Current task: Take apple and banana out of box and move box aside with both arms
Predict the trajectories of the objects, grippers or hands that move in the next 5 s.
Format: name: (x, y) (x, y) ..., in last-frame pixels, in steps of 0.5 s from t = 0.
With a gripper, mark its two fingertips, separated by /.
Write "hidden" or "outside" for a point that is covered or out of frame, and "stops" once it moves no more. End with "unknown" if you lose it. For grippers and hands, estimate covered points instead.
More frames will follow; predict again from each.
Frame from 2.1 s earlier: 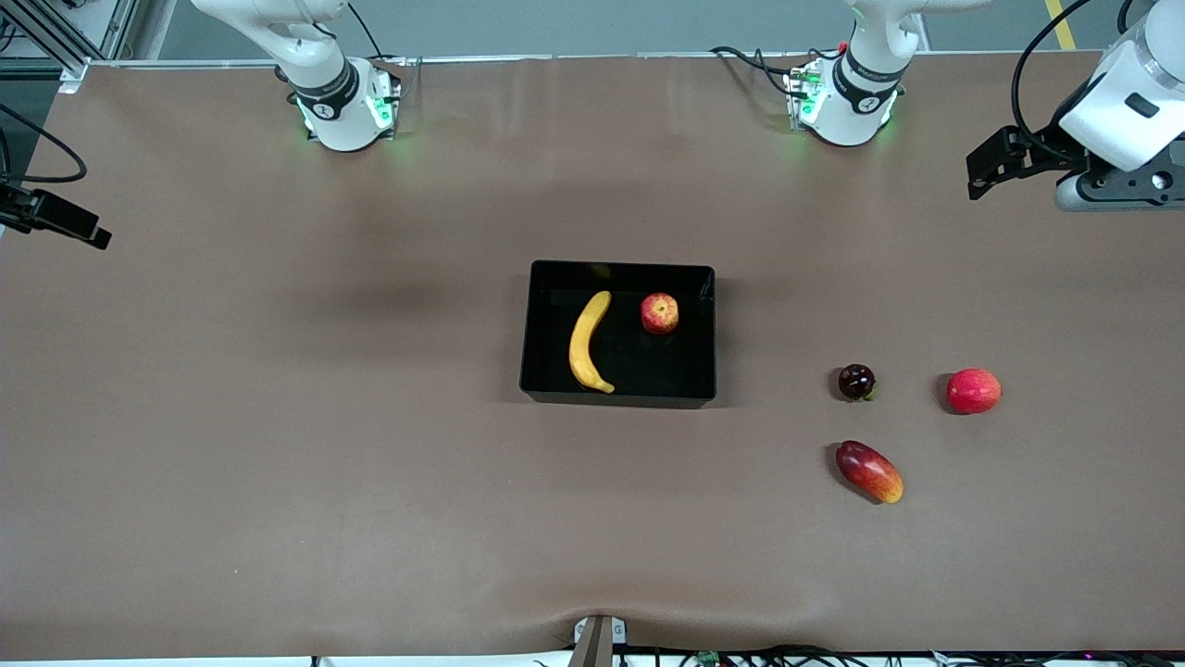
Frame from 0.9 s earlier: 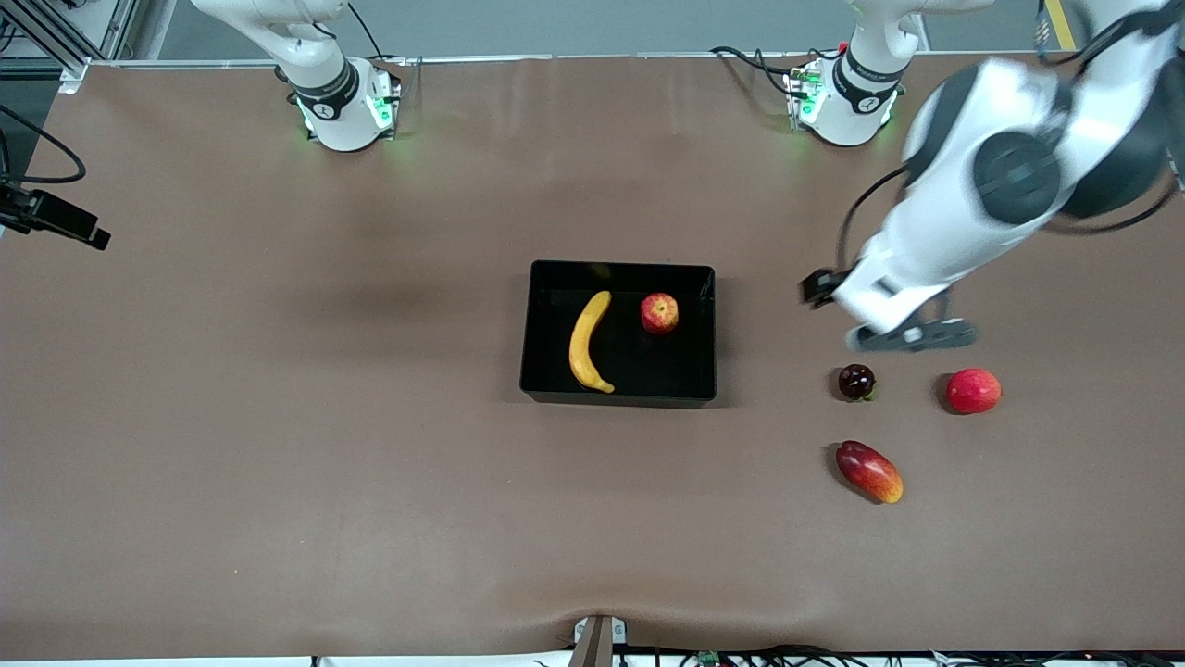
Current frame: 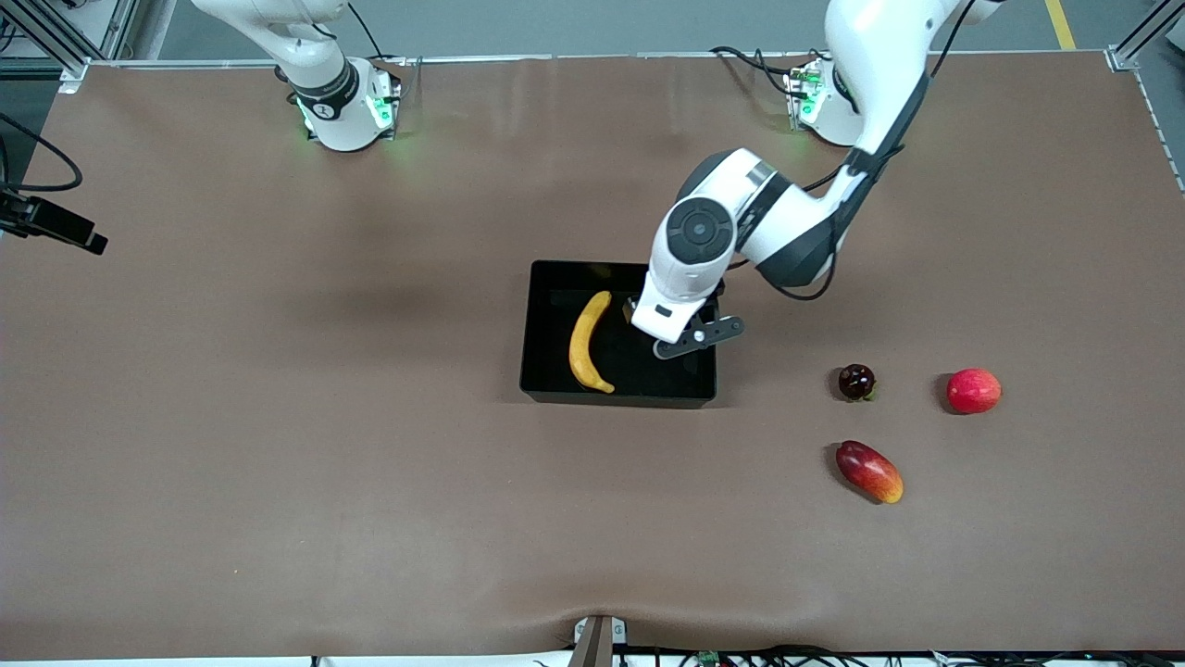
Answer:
red-yellow apple: hidden hidden (659, 313) hidden (815, 372) (902, 392) (918, 405) (911, 413) stops
robot's left gripper: (644, 316)/(695, 300) (633, 315)/(680, 299) (638, 318)/(678, 303) (643, 329)/(679, 316) (762, 358)/(807, 348) (894, 390)/(938, 383) (906, 409)/(944, 400) (896, 417)/(932, 410) (894, 422)/(942, 412) (855, 418)/(913, 413) (727, 375)/(785, 375)

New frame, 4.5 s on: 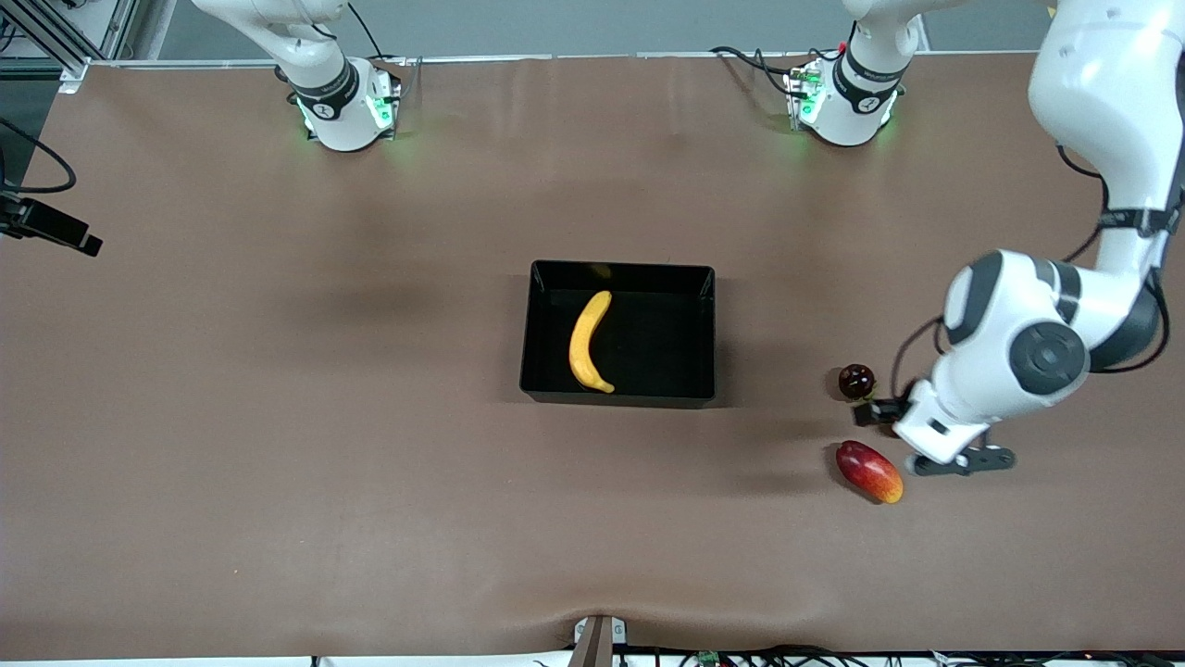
yellow banana: (587, 343) (587, 343) (587, 343) (589, 345) (593, 349) (597, 353) (636, 365) (731, 390) (866, 406) (955, 459) (954, 483)
robot's left gripper: (863, 420)/(920, 415) (738, 379)/(796, 379) (605, 346)/(660, 346) (561, 352)/(609, 350) (565, 354)/(602, 352) (573, 365)/(593, 365) (584, 364)/(607, 362) (683, 389)/(708, 389) (846, 423)/(872, 426) (924, 462)/(948, 470) (930, 477)/(951, 489)
robot's right gripper: (27, 232)/(96, 248) (27, 232)/(96, 248) (27, 232)/(96, 248) (27, 232)/(95, 248) (26, 233)/(94, 249) (26, 233)/(94, 249) (36, 235)/(104, 250) (92, 279)/(159, 289) (255, 356)/(316, 354) (397, 353)/(453, 357) (488, 354)/(540, 358)

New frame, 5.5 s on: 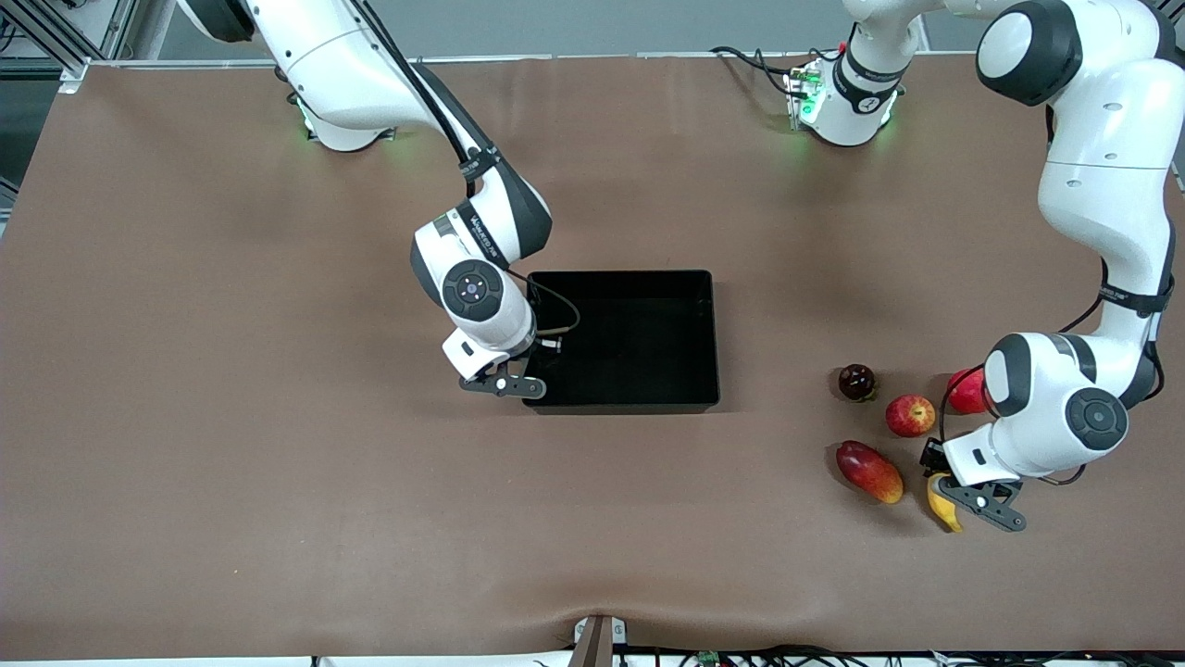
black box: (620, 343) (569, 350) (498, 356) (362, 359) (287, 356) (275, 358) stops
robot's left gripper: (929, 473)/(949, 484) (922, 473)/(968, 495) (962, 465)/(1024, 476) (996, 399)/(1066, 395) (1059, 338)/(1145, 328) (1046, 260)/(1134, 250) (1028, 226)/(1114, 216) (1022, 223)/(1108, 214) (1024, 220)/(1110, 211) (1026, 218)/(1112, 210) (1009, 215)/(1092, 213)
robot's right gripper: (519, 353)/(542, 355) (496, 351)/(500, 352) (395, 354)/(398, 354) (262, 369)/(266, 369) (191, 371)/(193, 371) (182, 368)/(185, 368) (168, 367)/(189, 365) (121, 394)/(163, 379) (60, 414)/(115, 393) (36, 352)/(98, 336) (56, 275)/(124, 265)

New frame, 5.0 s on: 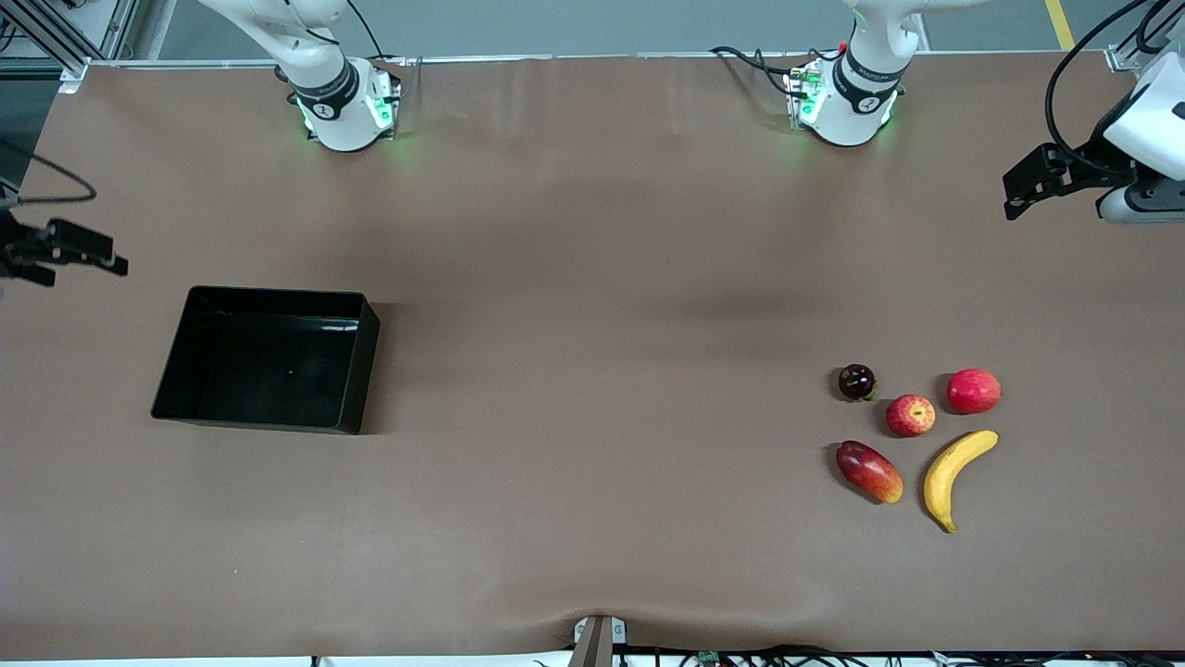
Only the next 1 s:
robot's right gripper: (56, 280)/(124, 270) (77, 247)/(150, 233) (106, 247)/(181, 227)

